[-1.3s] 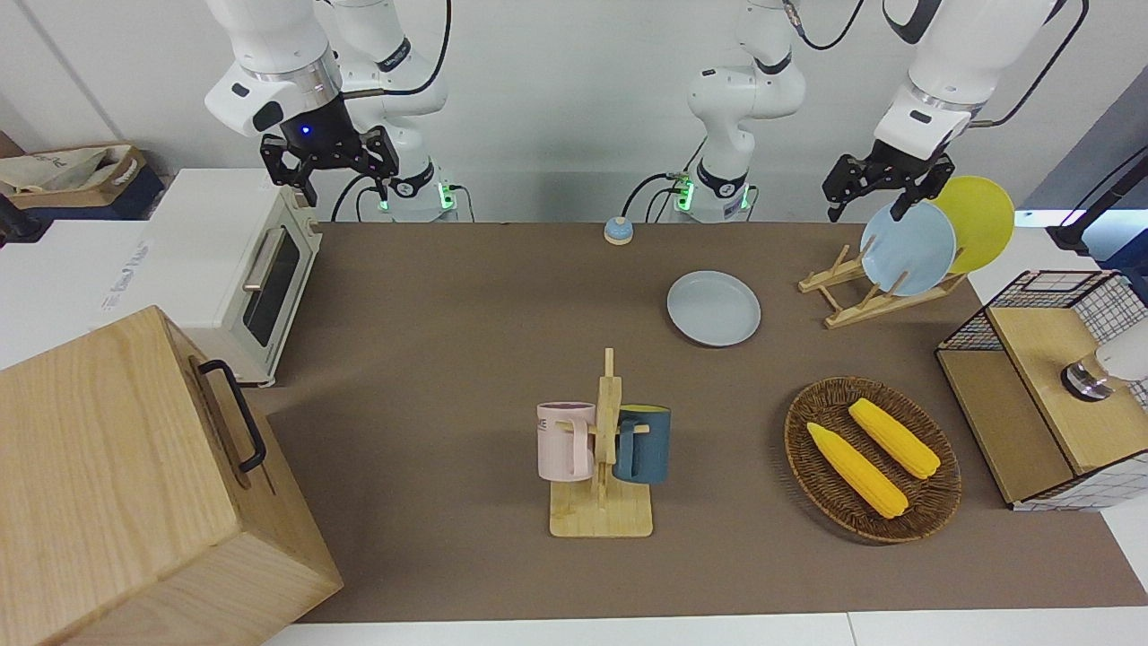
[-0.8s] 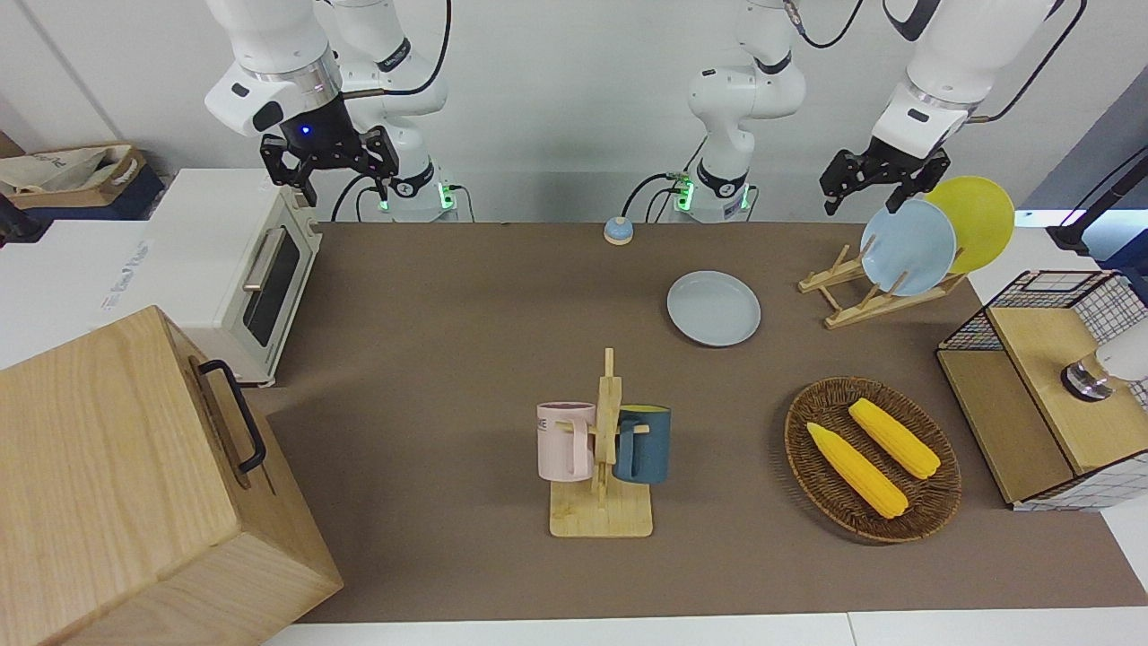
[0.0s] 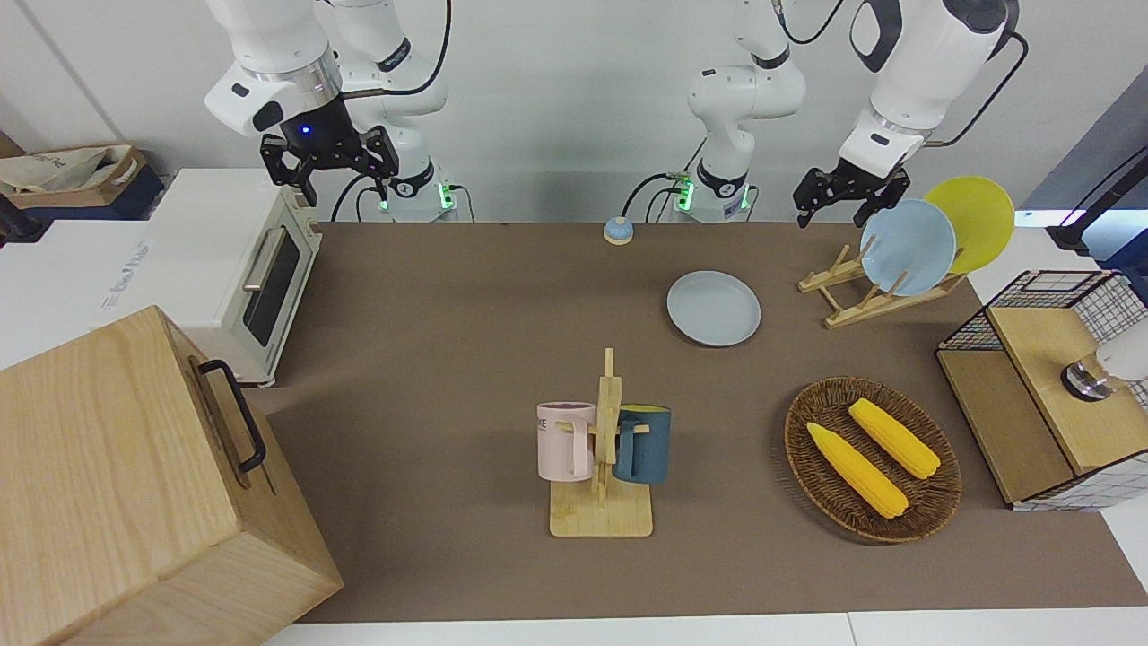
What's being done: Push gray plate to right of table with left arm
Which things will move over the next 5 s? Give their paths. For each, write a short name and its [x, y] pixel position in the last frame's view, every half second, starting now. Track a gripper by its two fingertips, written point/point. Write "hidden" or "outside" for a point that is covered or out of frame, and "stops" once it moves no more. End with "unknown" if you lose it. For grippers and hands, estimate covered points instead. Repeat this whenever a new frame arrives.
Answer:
gray plate: [714, 307] [714, 307] [714, 307] [714, 307] [714, 307] [714, 307] [709, 307] [684, 309] [622, 315] [559, 317] [502, 319]
right gripper: [802, 228]/[859, 228] [782, 253]/[833, 253] [761, 275]/[808, 275] [743, 293]/[788, 293] [735, 304]/[779, 304] [742, 309]/[763, 308] [744, 310]/[752, 309] [721, 312]/[726, 310] [659, 315]/[665, 313] [597, 316]/[603, 314] [542, 316]/[547, 314]

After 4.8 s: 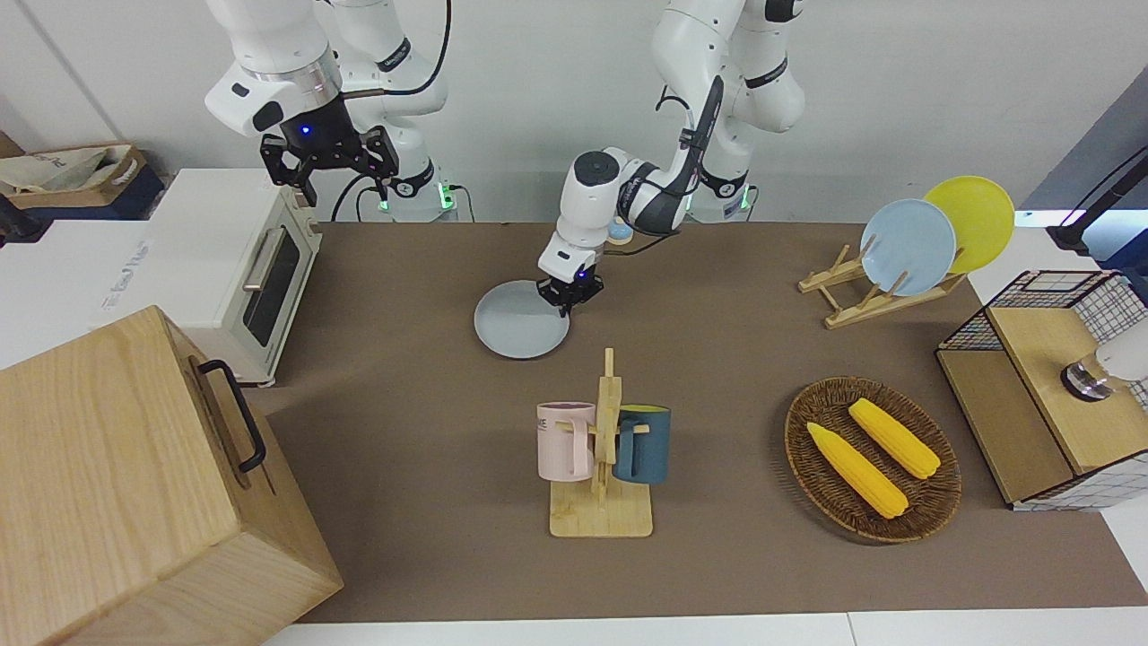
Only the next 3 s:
gray plate: [522, 319] [481, 319] [468, 318] stops
right gripper: [561, 316]/[567, 314] [522, 315]/[527, 313] [507, 314]/[523, 312] [513, 310]/[551, 307] [551, 294]/[602, 291] [635, 266]/[688, 264] [725, 237]/[782, 236]

